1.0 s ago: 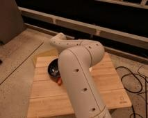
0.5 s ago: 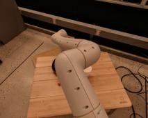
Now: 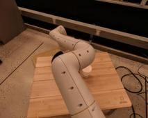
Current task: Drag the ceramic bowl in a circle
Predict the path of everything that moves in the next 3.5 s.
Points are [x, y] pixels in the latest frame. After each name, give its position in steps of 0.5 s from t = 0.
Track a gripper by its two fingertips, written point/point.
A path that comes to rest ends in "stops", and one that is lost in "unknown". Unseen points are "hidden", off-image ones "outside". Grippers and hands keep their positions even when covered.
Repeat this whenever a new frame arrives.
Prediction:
black ceramic bowl: [61, 61] [55, 59] [55, 61] [55, 63] [54, 65] [57, 65] [59, 66] [60, 66]
red chili pepper: hidden hidden hidden hidden [63, 77] [62, 77] [61, 78] [58, 80]
robot's right gripper: [67, 55]/[68, 55] [58, 53]/[59, 53] [57, 61]/[58, 61] [63, 61]/[64, 60] [62, 61]/[65, 59] [61, 62]/[71, 58] [62, 64]/[74, 59] [61, 64]/[73, 59]

